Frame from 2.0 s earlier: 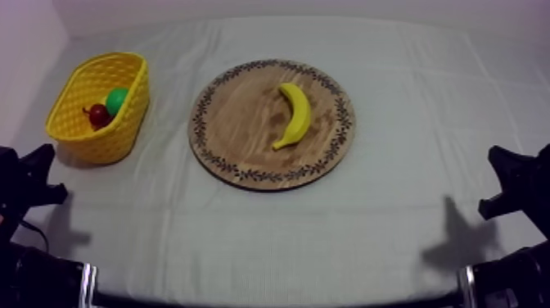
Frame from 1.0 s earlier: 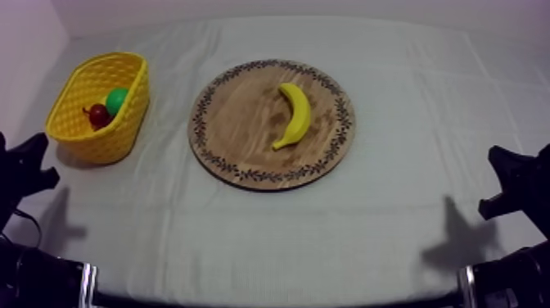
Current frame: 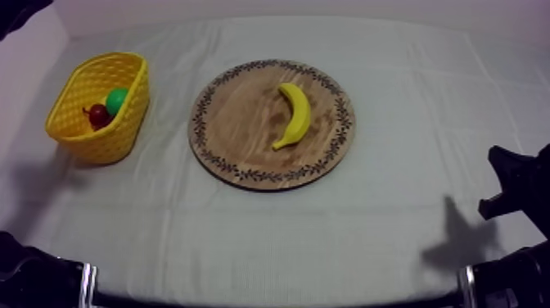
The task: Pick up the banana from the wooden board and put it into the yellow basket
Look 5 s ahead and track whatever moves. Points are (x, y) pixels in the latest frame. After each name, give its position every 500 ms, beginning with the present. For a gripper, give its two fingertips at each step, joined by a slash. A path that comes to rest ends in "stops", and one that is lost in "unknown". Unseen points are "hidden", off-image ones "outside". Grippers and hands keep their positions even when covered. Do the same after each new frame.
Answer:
robot's left gripper: outside outside outside (271, 4)/(271, 4) (283, 33)/(289, 33) (257, 39)/(315, 42) (259, 59)/(315, 62) (266, 95)/(315, 100) (279, 102)/(324, 106) (277, 102)/(317, 106) (284, 98)/(303, 101)

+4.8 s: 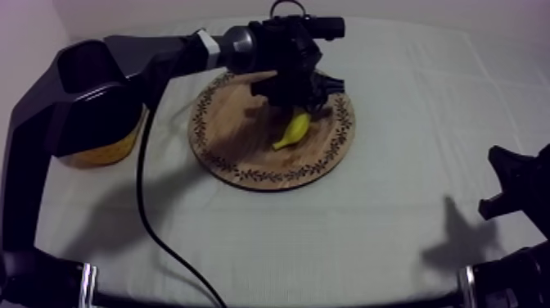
yellow banana: (297, 116) (285, 112) (265, 84) (200, 46) (152, 54) (104, 61) (74, 72) (73, 88) (86, 109) (94, 112) (95, 112)
robot's left gripper: (279, 99)/(309, 102) (283, 94)/(300, 96) (270, 63)/(288, 65) (206, 27)/(226, 28) (128, 39)/(148, 40) (92, 25)/(110, 24) (78, 66)/(94, 65) (81, 79)/(97, 78) (75, 78)/(107, 75) (70, 62)/(109, 57) (62, 25)/(78, 21)

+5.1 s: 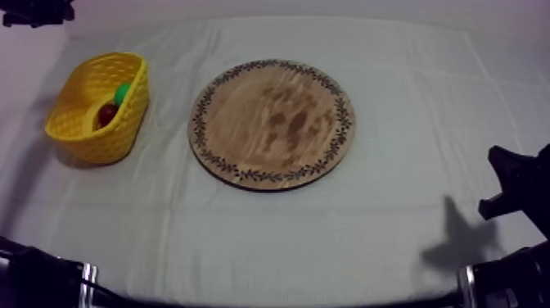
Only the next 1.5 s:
robot's left gripper: (58, 20)/(70, 18) (39, 24)/(41, 23) (22, 71)/(22, 71) (28, 124)/(28, 124)

